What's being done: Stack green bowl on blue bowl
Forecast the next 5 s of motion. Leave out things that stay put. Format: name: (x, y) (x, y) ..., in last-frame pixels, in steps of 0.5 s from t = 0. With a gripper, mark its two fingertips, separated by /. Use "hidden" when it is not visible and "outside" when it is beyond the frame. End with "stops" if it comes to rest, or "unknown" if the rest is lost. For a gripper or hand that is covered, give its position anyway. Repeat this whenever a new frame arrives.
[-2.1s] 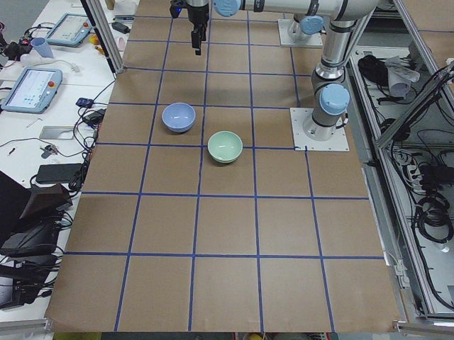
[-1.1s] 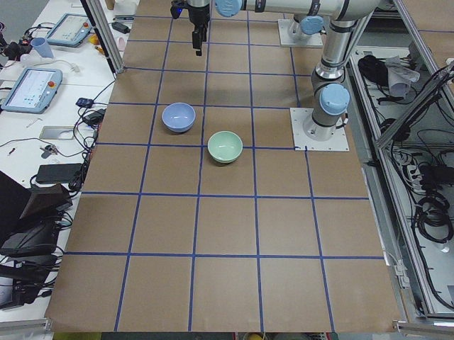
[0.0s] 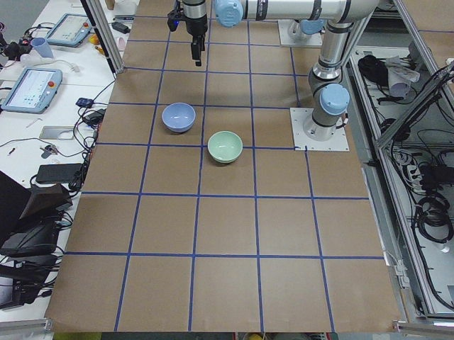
robot gripper: (199, 66)/(194, 59) (202, 98)/(197, 89) (204, 129)/(200, 119) (211, 147)/(208, 135) (218, 162)/(216, 147) (223, 173)/(223, 156) (223, 174)/(224, 158) (224, 175)/(224, 160) (224, 173)/(225, 162) stops

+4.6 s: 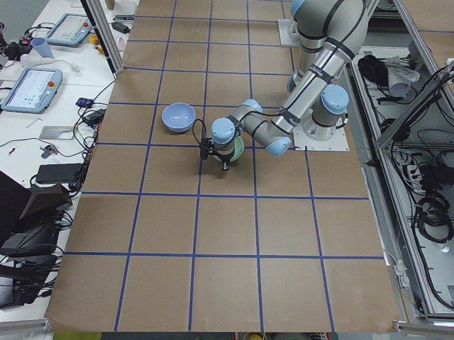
green bowl: (226, 147) (225, 146) (223, 146) (218, 142) (211, 134) (195, 121) (184, 112) (179, 109) (175, 107) (176, 110) (177, 114)
robot gripper: (225, 170)/(225, 165) (223, 169)/(223, 164) (221, 169)/(221, 164) (216, 164)/(217, 160) (209, 156)/(209, 151) (195, 142)/(194, 138) (184, 133)/(183, 129) (180, 131)/(179, 127) (175, 129)/(175, 125) stops

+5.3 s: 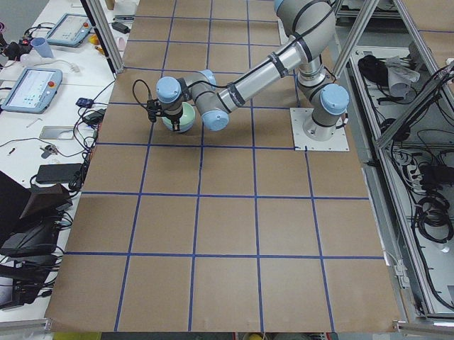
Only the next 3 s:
robot gripper: (177, 131)/(175, 124) (181, 115)/(179, 107) (185, 99)/(183, 90) (191, 84)/(189, 75) (200, 70)/(198, 62) (206, 60)/(205, 52) (207, 59)/(206, 52)

